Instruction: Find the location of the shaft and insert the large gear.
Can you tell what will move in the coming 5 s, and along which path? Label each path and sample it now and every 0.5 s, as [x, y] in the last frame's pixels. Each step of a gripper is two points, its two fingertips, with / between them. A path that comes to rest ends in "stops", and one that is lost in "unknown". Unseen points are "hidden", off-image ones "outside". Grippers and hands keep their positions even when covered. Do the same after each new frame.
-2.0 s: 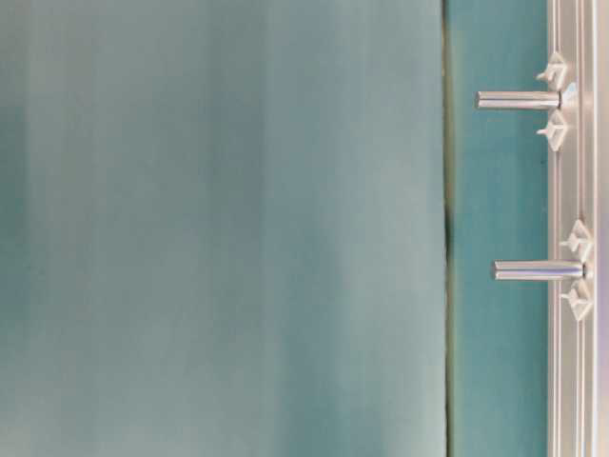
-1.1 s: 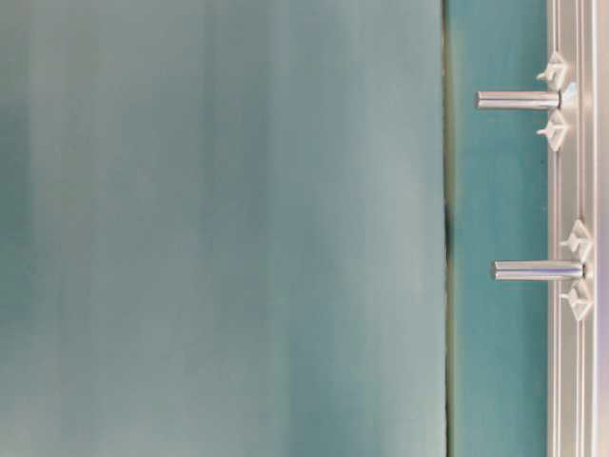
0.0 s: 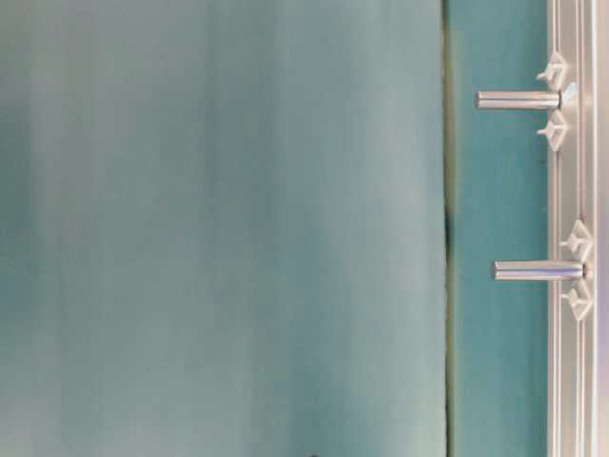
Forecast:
robot's left gripper: outside [308, 429]/[309, 432] [418, 348]/[419, 350] [464, 314]/[466, 316] [537, 304]/[540, 305] [588, 308]/[591, 310] outside outside [592, 307]/outside [588, 298]/outside [603, 301]/outside

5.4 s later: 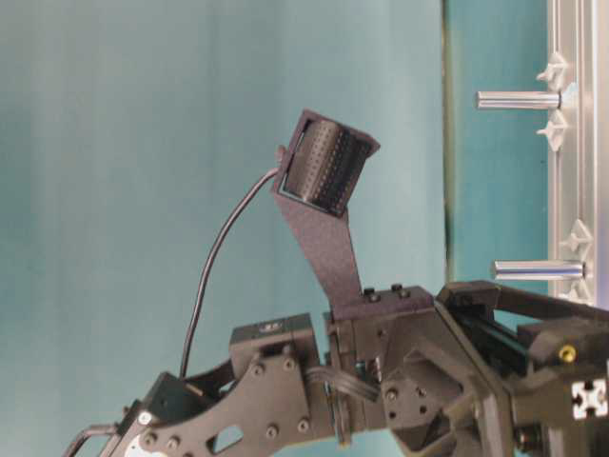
large blue gear: hidden hidden hidden hidden hidden hidden hidden [607, 288] [521, 234] [425, 186] [408, 131]
robot's left gripper: [600, 297]/outside outside outside outside outside outside outside [545, 247]/outside [428, 195]/[478, 212] [354, 161]/[386, 170] [321, 111]/[349, 114]

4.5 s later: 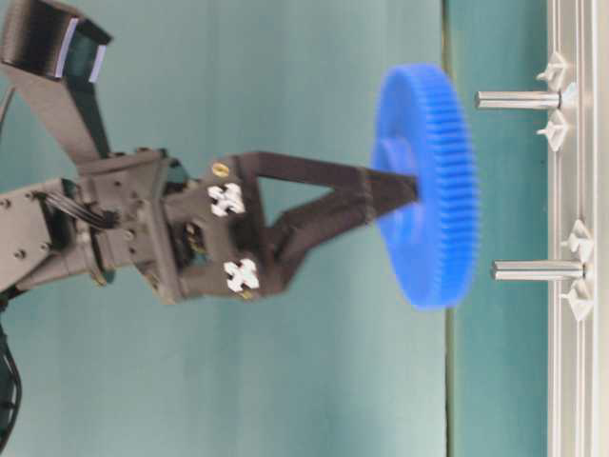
large blue gear: [425, 187] [408, 131] [414, 88] [459, 88] [469, 94] [476, 97] stops
robot's left gripper: [354, 161]/[386, 170] [321, 111]/[349, 114] [334, 66]/[365, 62] [382, 66]/[418, 63] [398, 68]/[436, 66] [401, 85]/[437, 83] [400, 88]/[435, 87] [403, 90]/[438, 90] [409, 89]/[445, 91] [402, 95]/[436, 96] [401, 95]/[435, 95]

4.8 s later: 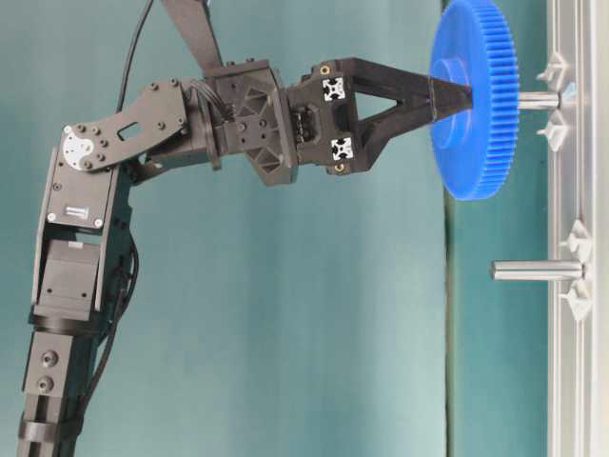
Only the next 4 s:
large blue gear: [474, 98] [473, 98] [488, 97] [540, 97] stops
robot's left gripper: [402, 95]/[436, 96] [396, 95]/[436, 93] [383, 97]/[420, 93] [415, 91]/[457, 85] [414, 91]/[457, 86] [393, 87]/[431, 76] [356, 84]/[388, 71] [300, 89]/[323, 73] [303, 91]/[326, 75]

